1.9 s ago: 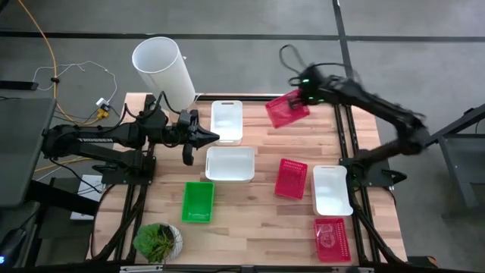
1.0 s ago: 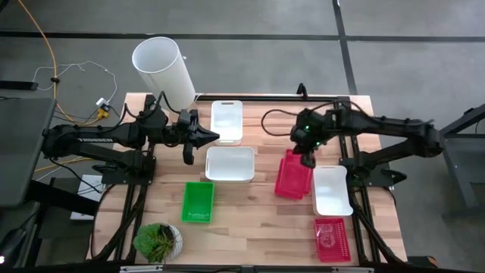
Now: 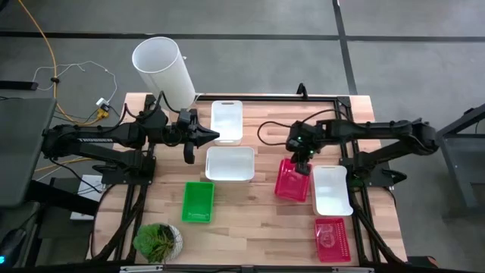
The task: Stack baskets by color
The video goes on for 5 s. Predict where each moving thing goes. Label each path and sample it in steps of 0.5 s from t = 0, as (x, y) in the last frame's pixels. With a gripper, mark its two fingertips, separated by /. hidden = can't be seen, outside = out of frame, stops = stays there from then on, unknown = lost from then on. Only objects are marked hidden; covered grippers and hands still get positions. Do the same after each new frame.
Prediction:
red plastic basket: (293, 179) (293, 181) (291, 181) (291, 182) (291, 180) (293, 173) (292, 169) (291, 170) (289, 172) stops
red plastic basket: (291, 180) (291, 182) (291, 182) (291, 182) (291, 181) (293, 173) (292, 170) (291, 171) (289, 173) stops
robot's right gripper: (291, 163)/(291, 163) (290, 164)/(290, 163) (292, 165)/(294, 156) (294, 171)/(294, 171) (294, 172)/(294, 172) (290, 159)/(290, 159) (291, 156)/(291, 156) (287, 183)/(287, 183) (277, 189)/(277, 189) (285, 172)/(285, 172) (280, 147)/(280, 147)

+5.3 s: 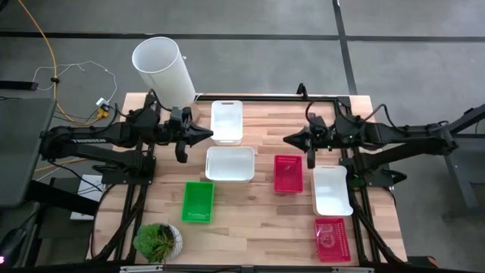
red plastic basket: (332, 240) (332, 240) (332, 240) (332, 240) (332, 240) (326, 243) (304, 252) (293, 201) (292, 157) (290, 158) (288, 168)
robot's right gripper: (283, 140)/(283, 140) (286, 149)/(286, 149) (310, 214)/(312, 213) (316, 243)/(327, 241) (315, 241)/(324, 239) (318, 247)/(318, 247) (303, 262)/(303, 262) (292, 213)/(292, 213) (285, 164)/(285, 164) (283, 158)/(283, 158) (285, 172)/(285, 172)

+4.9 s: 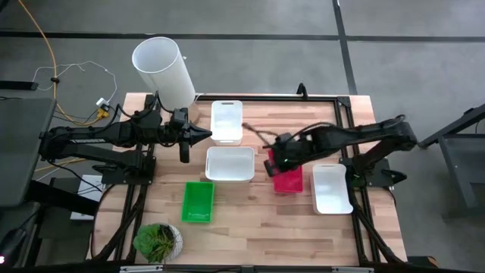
red plastic basket: (287, 167) (292, 172) (292, 177) stops
robot's left gripper: (212, 133)/(212, 133) (212, 133)/(212, 133) (212, 134)/(212, 134) (211, 137)/(211, 137) (211, 136)/(211, 136) (211, 137)/(211, 137) (211, 136)/(211, 136) (212, 133)/(212, 133) (212, 129)/(212, 129) (213, 128)/(213, 129) (214, 142)/(217, 150)
robot's right gripper: (277, 167)/(277, 167) (283, 173)/(283, 173) (282, 177)/(282, 177) (281, 178)/(281, 178) (280, 178)/(282, 177) (278, 174)/(286, 172) (296, 165)/(301, 160) (286, 148)/(286, 148) (282, 135)/(282, 135) stops

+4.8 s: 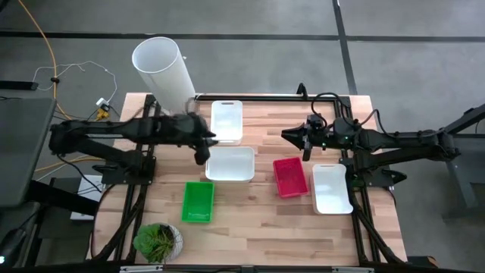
white plastic basket: (230, 164) (230, 164) (231, 165) (230, 161) (227, 129) (225, 106) (224, 112) (224, 116) (224, 118) (225, 121) (225, 123)
robot's left gripper: (216, 136)/(218, 141) (217, 146)/(219, 155) (218, 148)/(220, 156) (220, 152)/(220, 152) (222, 134)/(222, 134) (203, 112)/(203, 112) (207, 122)/(207, 122) (207, 125)/(207, 125) (207, 126)/(208, 126) (207, 123)/(214, 124) (221, 123)/(221, 131)

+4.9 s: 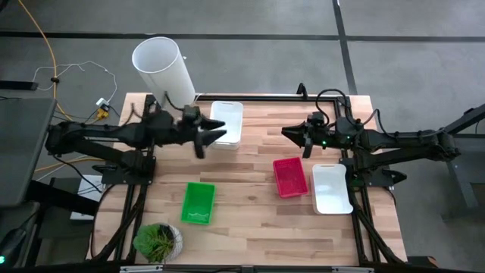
white plastic basket: (331, 189) (331, 189) (331, 189) (331, 189) (331, 189) (331, 189) (331, 189) (331, 189) (332, 187) (331, 182) (322, 161)
robot's left gripper: (225, 123)/(227, 130) (196, 117)/(195, 127) (204, 133)/(202, 141) (205, 151)/(205, 152) (196, 147)/(196, 147) stops
robot's right gripper: (282, 132)/(282, 129) (283, 128)/(283, 126) (283, 130)/(283, 127) (283, 130)/(283, 127) (283, 130)/(283, 128) (297, 174)/(300, 172) (311, 193)/(321, 191) (311, 201)/(321, 198) (317, 199)/(320, 198) (321, 198)/(321, 198) (322, 181)/(322, 181)

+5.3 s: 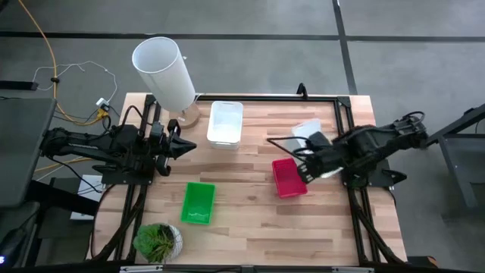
white plastic basket: (316, 149) (278, 128) (260, 133) (257, 136) (254, 139) (252, 142) (252, 144) (252, 144) (246, 159) (243, 144) (226, 120)
robot's left gripper: (196, 146)/(196, 146) (197, 145)/(197, 145) (205, 145)/(205, 145) (215, 131)/(216, 132) (221, 128)/(228, 131) (225, 136)/(232, 138) (229, 144)/(229, 144) (229, 144)/(229, 144) (230, 143)/(230, 143) (230, 130)/(230, 130) (211, 93)/(211, 93)
robot's right gripper: (309, 166)/(309, 166) (282, 151)/(282, 151) (268, 151)/(268, 151) (262, 154)/(262, 154) (262, 157)/(262, 157) (260, 160)/(260, 160) (259, 161)/(259, 161) (254, 163)/(255, 157) (265, 161)/(268, 146) (292, 136)/(301, 123) (289, 138)/(298, 127)

